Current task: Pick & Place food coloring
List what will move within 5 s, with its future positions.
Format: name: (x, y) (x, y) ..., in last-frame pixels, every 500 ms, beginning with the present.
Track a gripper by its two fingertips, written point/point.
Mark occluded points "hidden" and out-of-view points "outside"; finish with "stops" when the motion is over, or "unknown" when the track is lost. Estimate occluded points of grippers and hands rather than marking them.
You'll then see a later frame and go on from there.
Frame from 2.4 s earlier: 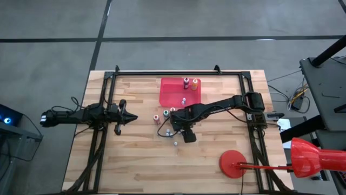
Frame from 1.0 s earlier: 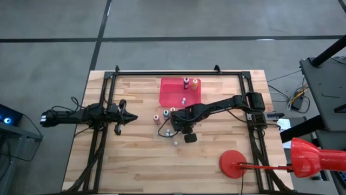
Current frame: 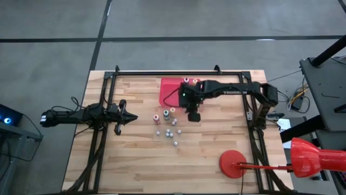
robot's right gripper: (186, 111)/(186, 110) (189, 97)/(189, 96) (190, 97)/(190, 96) (189, 99)/(189, 97) (187, 95)/(187, 93) (187, 97)/(187, 95) (185, 95)/(185, 94) stops

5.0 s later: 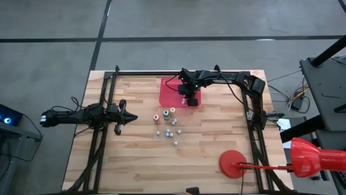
robot's right gripper: (184, 97)/(184, 96) (184, 98)/(184, 95) (185, 97)/(184, 93) (186, 95)/(185, 90) (185, 102)/(184, 97) (182, 114)/(181, 109) (182, 126)/(181, 121) (181, 134)/(179, 128) stops

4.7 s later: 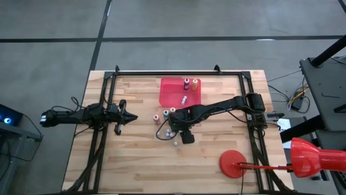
robot's right gripper: (180, 134)/(179, 127) (179, 135)/(178, 128) (179, 135)/(178, 129) (179, 133)/(178, 130) (179, 132)/(178, 131) (181, 123)/(180, 121) (187, 104)/(187, 103) (191, 94)/(190, 93) (190, 93)/(190, 92) (189, 95)/(188, 94) (188, 95)/(187, 94)

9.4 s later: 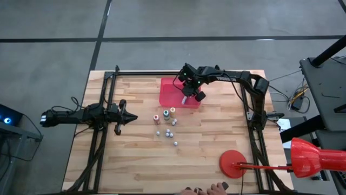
robot's right gripper: (186, 94)/(184, 91) (184, 94)/(183, 91) (183, 103)/(183, 100) (191, 112)/(190, 109) (193, 124)/(191, 121) (191, 137)/(189, 135) (184, 142)/(182, 138) (178, 145)/(176, 139) stops

